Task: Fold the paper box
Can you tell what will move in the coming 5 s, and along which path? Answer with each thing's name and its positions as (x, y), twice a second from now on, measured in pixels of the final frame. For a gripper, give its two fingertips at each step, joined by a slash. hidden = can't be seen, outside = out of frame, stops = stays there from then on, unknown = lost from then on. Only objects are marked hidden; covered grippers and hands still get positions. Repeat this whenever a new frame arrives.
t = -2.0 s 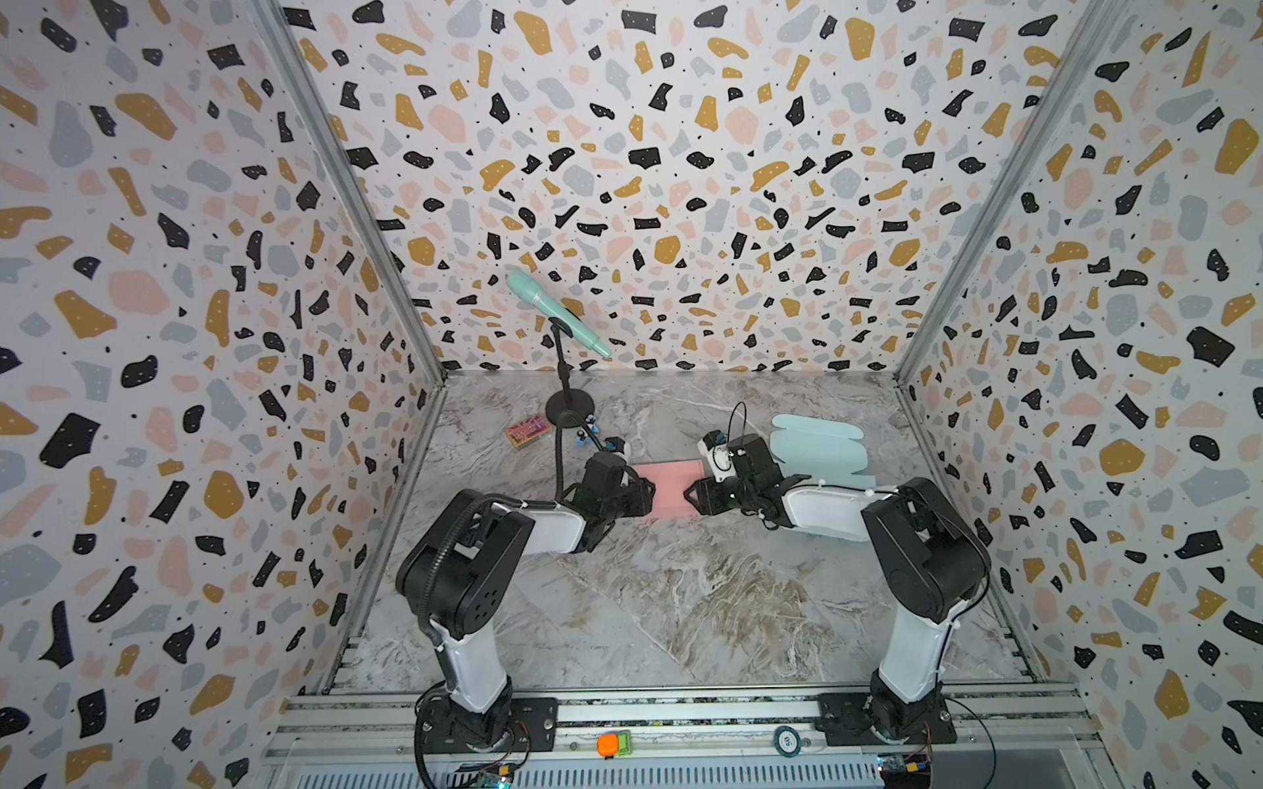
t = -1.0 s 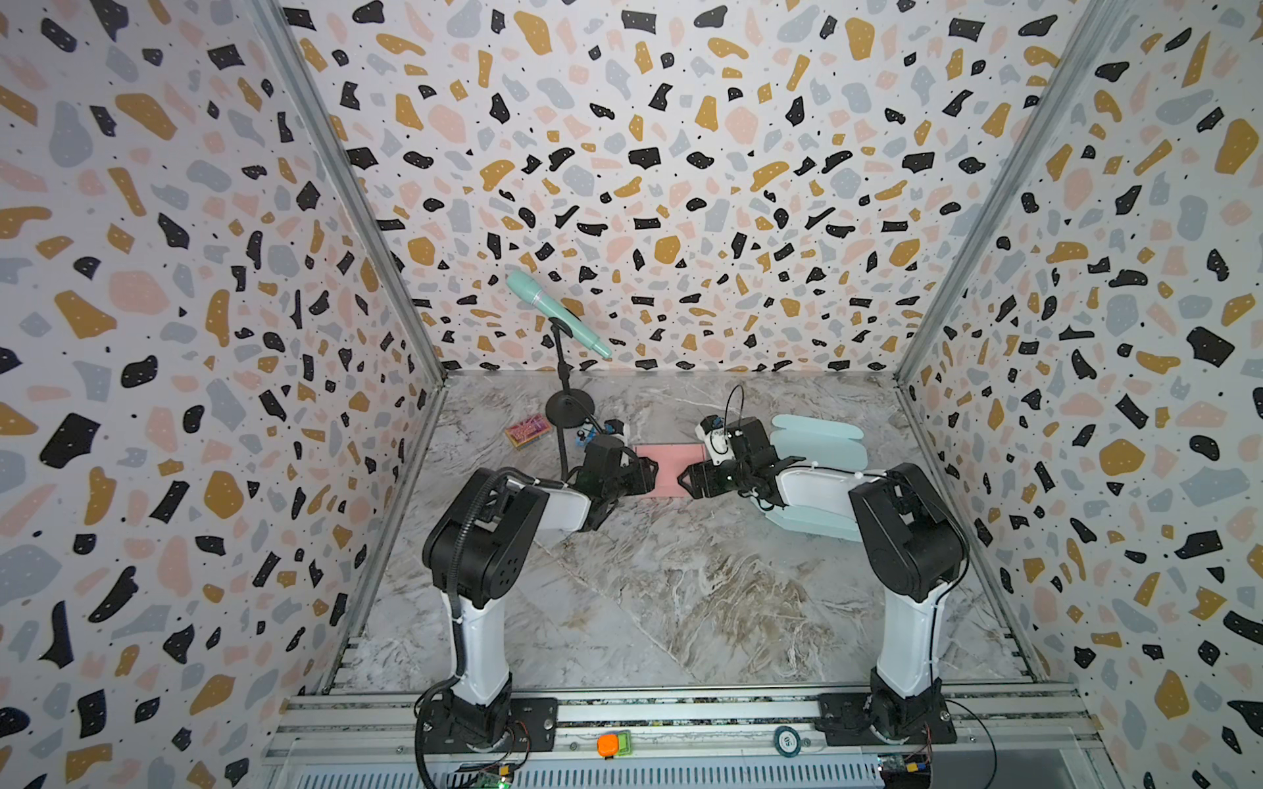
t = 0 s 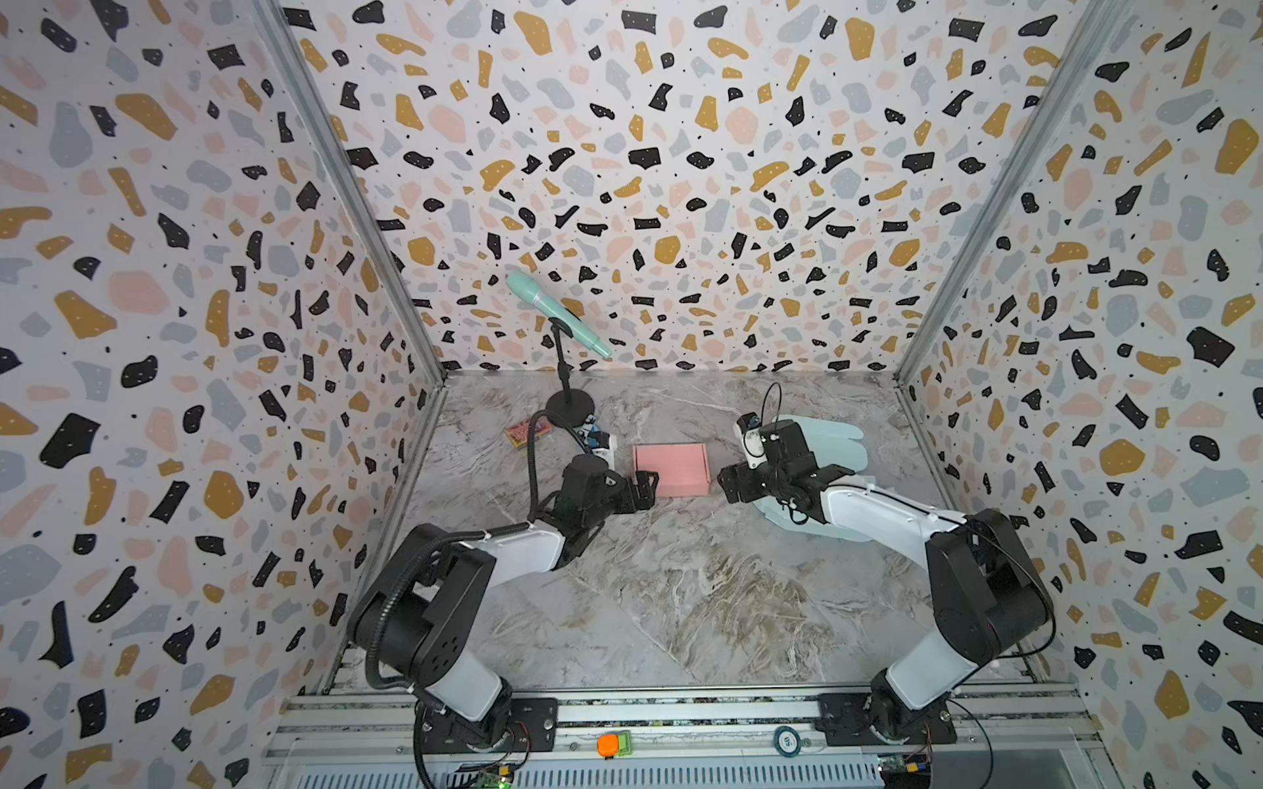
mint green paper box blank: (821, 477) (821, 477) (821, 477) (821, 477) (821, 477) (823, 470) (827, 462) (825, 458) (813, 454) (760, 465) (719, 482)
robot's left gripper: (617, 480)/(658, 478) (630, 522)/(675, 529) (611, 546)/(656, 549) (601, 555)/(647, 555) (595, 557)/(639, 558) (599, 551)/(641, 553) (598, 549)/(638, 551) (597, 551)/(638, 552) (594, 561)/(636, 559) (599, 560)/(640, 557) (592, 546)/(632, 542)
robot's right gripper: (722, 475)/(758, 465) (728, 492)/(762, 480) (734, 500)/(767, 488) (744, 501)/(766, 492) (753, 498)/(767, 493) (762, 493)/(771, 489) (770, 491)/(775, 490) (778, 483)/(781, 482) (783, 477)/(785, 476) (759, 494)/(760, 493) (725, 522)/(726, 521)

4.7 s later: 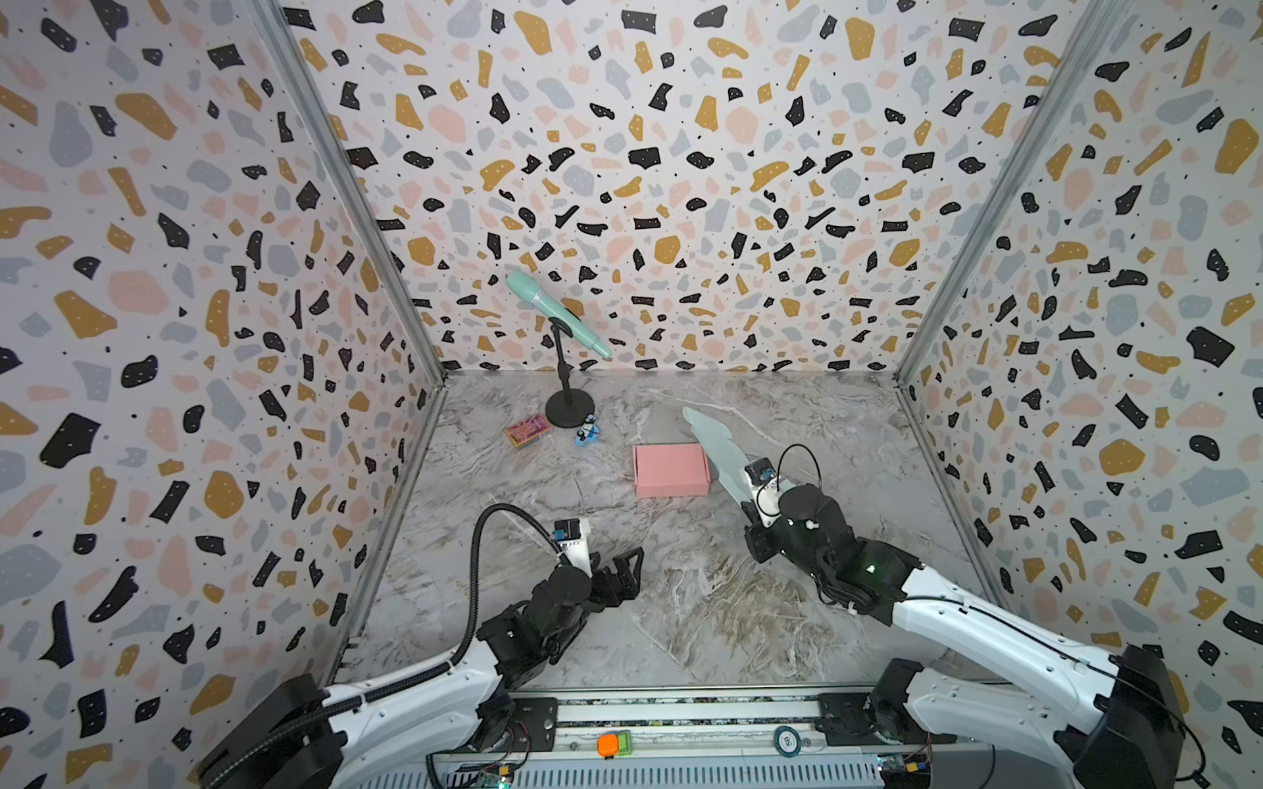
mint green paper box blank: (738, 469) (707, 490) (676, 522) (658, 557) (659, 569) stops
robot's left gripper: (600, 554)/(641, 551) (587, 547)/(627, 542) (561, 527)/(607, 523) (558, 530)/(606, 528) (562, 535)/(610, 533) (584, 545)/(629, 547) (598, 549)/(640, 552) (615, 564)/(656, 573) (623, 574)/(663, 586) stops
robot's right gripper: (744, 504)/(745, 503) (715, 533)/(716, 532) (683, 579)/(684, 577) (664, 629)/(665, 628) (667, 637)/(674, 618) (680, 601)/(693, 586) (725, 590)/(740, 583) (737, 604)/(750, 600) (731, 599)/(744, 595) stops

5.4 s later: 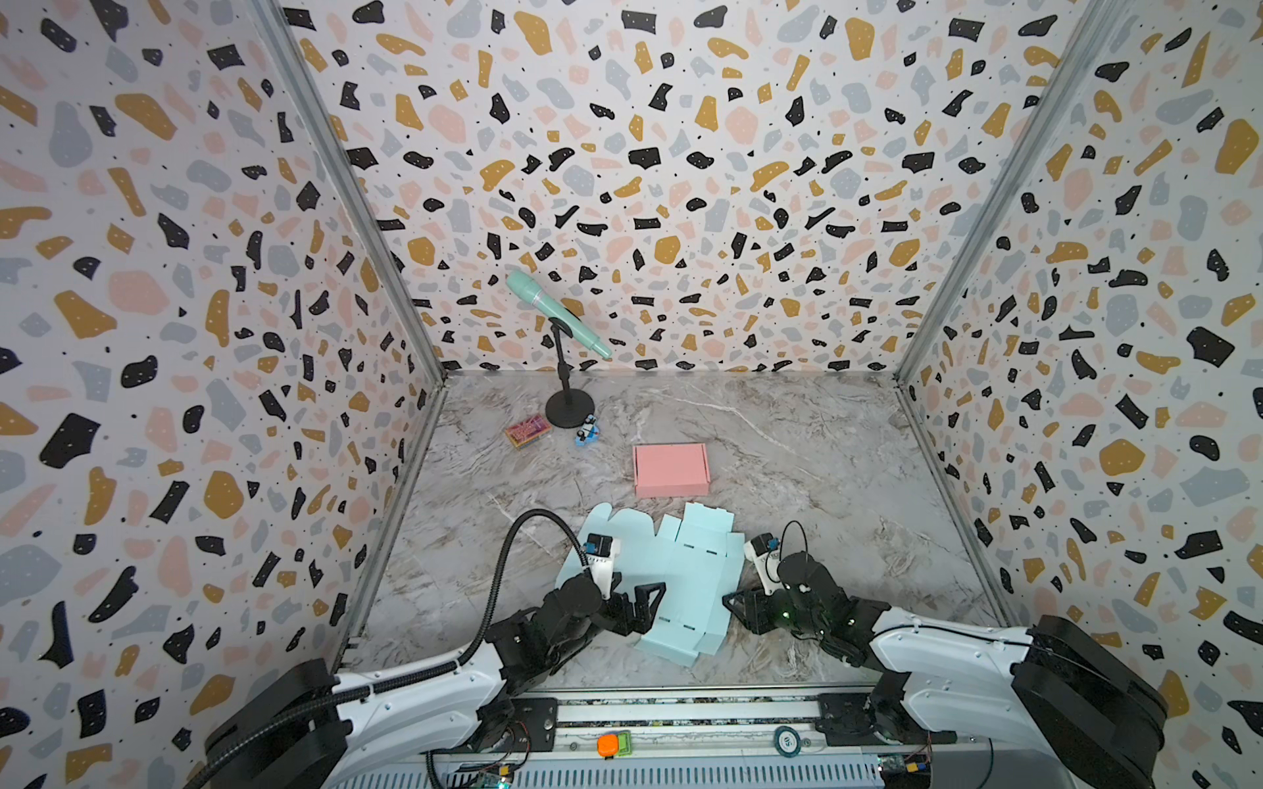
robot's left gripper: (622, 576)/(663, 587) (624, 572)/(666, 582) (624, 571)/(666, 582) (622, 570)/(664, 579) (620, 569)/(663, 578) (620, 569)/(662, 578) (619, 569)/(662, 578) (625, 572)/(653, 578) (653, 563)/(654, 563) (671, 526)/(671, 526) (686, 505)/(686, 506)
robot's right gripper: (723, 597)/(735, 595) (725, 594)/(734, 592) (725, 582)/(734, 580) (713, 566)/(721, 563) (712, 571)/(727, 566) (714, 587)/(728, 583) (712, 583)/(720, 581) (715, 579)/(718, 578) stops

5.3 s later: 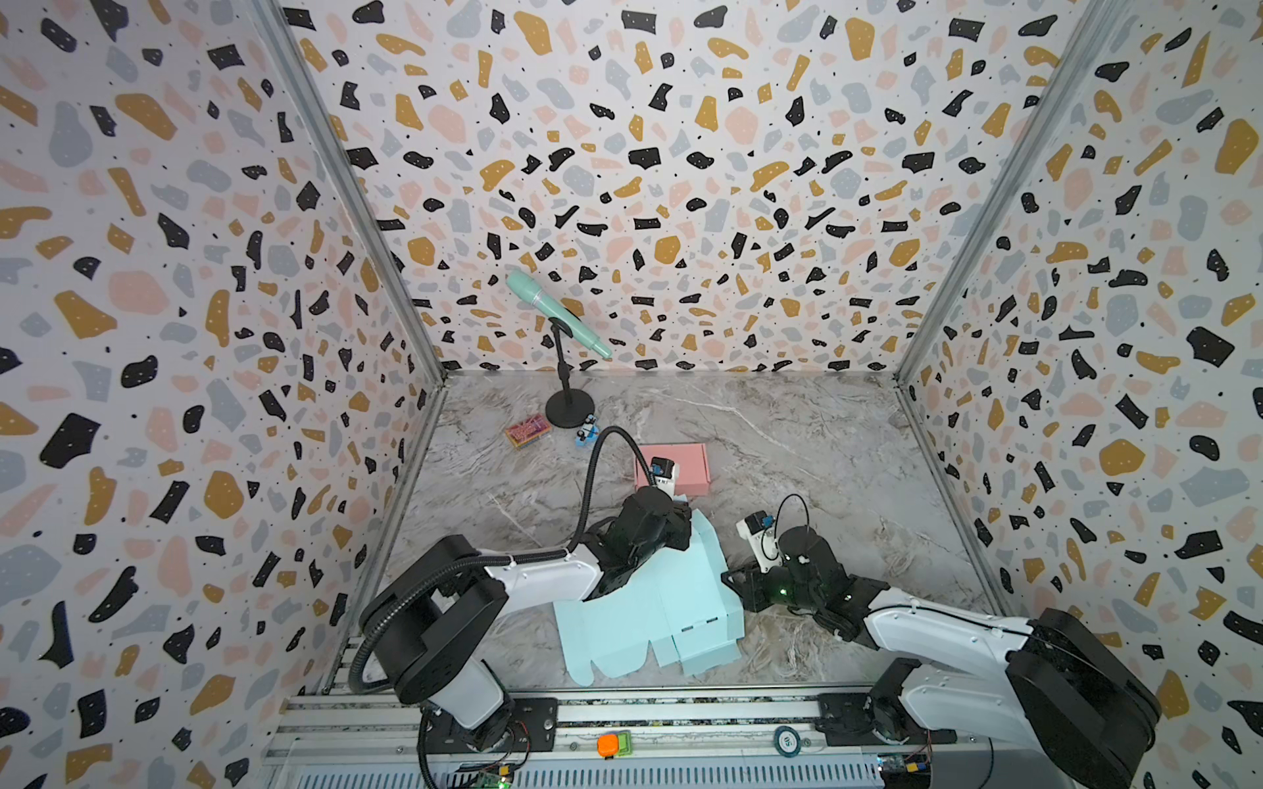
robot's left gripper: (686, 505)/(686, 505) (693, 503)/(693, 503) (695, 510)/(696, 510) (693, 519)/(693, 519) (693, 532)/(693, 533) (698, 543)/(699, 543) (687, 547)/(687, 547) (638, 538)/(664, 545) (627, 534)/(656, 540) (640, 544)/(658, 548) (652, 546)/(663, 549)

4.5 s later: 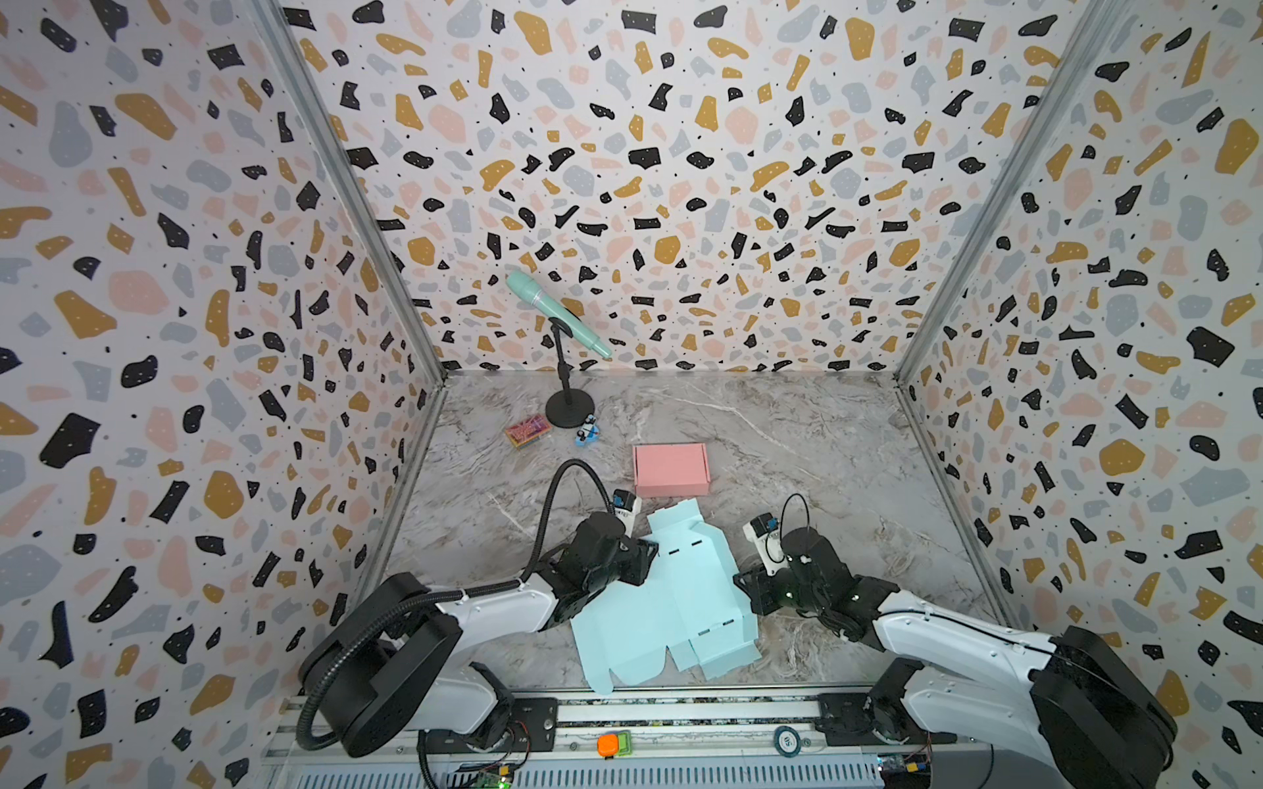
robot's left gripper: (640, 544)/(658, 548) (652, 546)/(663, 549) (653, 561)/(663, 565) (649, 556)/(662, 561) (641, 547)/(656, 552) (632, 548)/(646, 552) (610, 532)/(625, 533) (600, 527)/(616, 527) (614, 516)/(630, 516) (624, 521)/(638, 523) (620, 527)/(634, 529)
robot's right gripper: (733, 578)/(734, 578) (733, 579)/(735, 579) (734, 579)/(735, 578) (733, 576)/(733, 575) (731, 559)/(732, 559) (731, 551)/(732, 550) (730, 545)/(731, 544) (716, 549)/(717, 548) (707, 545)/(708, 544) stops

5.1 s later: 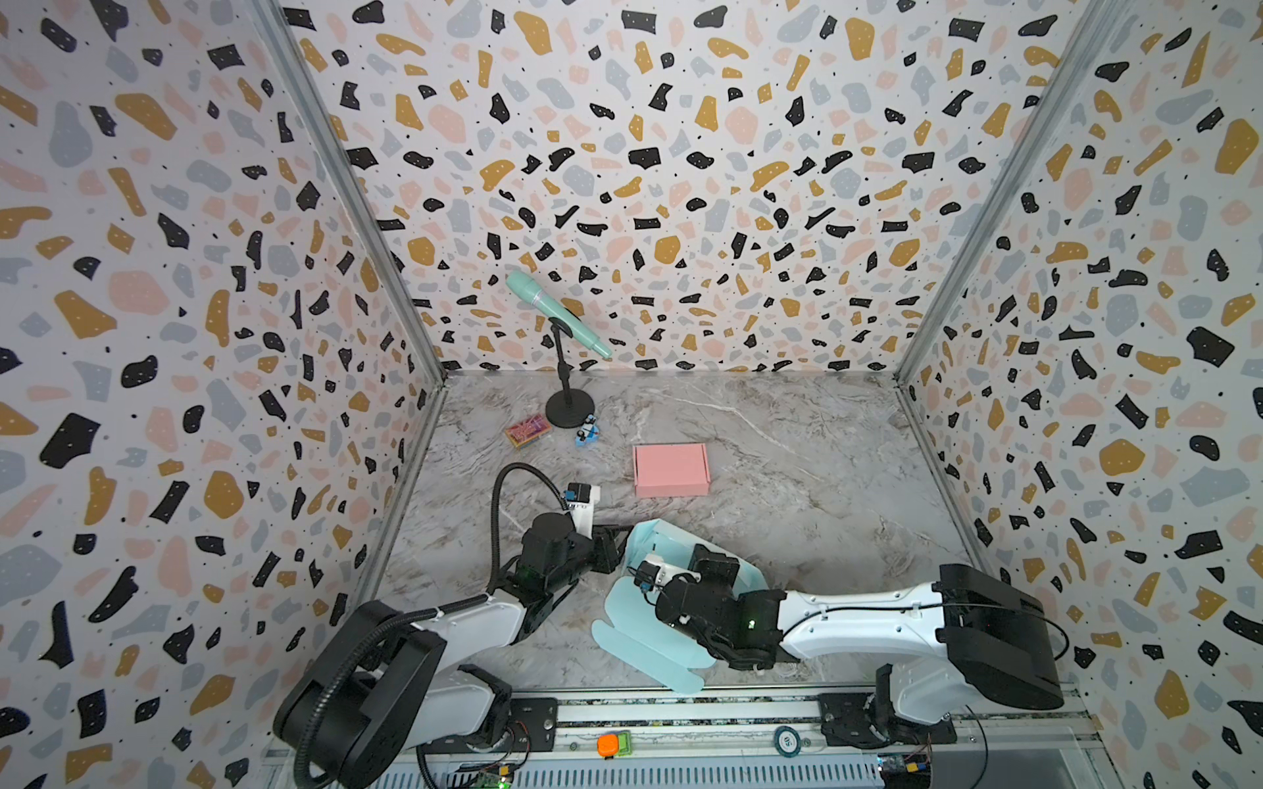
robot's left gripper: (620, 529)/(634, 531) (621, 543)/(635, 545) (617, 569)/(632, 572) (619, 568)/(637, 574) (620, 563)/(639, 570) (633, 558)/(644, 562) (637, 559)/(641, 561) (632, 555)/(634, 557) (631, 559)/(635, 560) (638, 559)/(643, 561) (636, 561)/(644, 566)
robot's right gripper: (697, 548)/(698, 547) (691, 554)/(692, 553) (688, 560)/(688, 559) (685, 565)/(685, 564) (684, 566)/(684, 566) (683, 567)/(683, 567) (677, 574)/(678, 569) (671, 596)/(680, 579) (701, 534)/(720, 518) (679, 551)/(694, 538) (674, 548)/(687, 538)

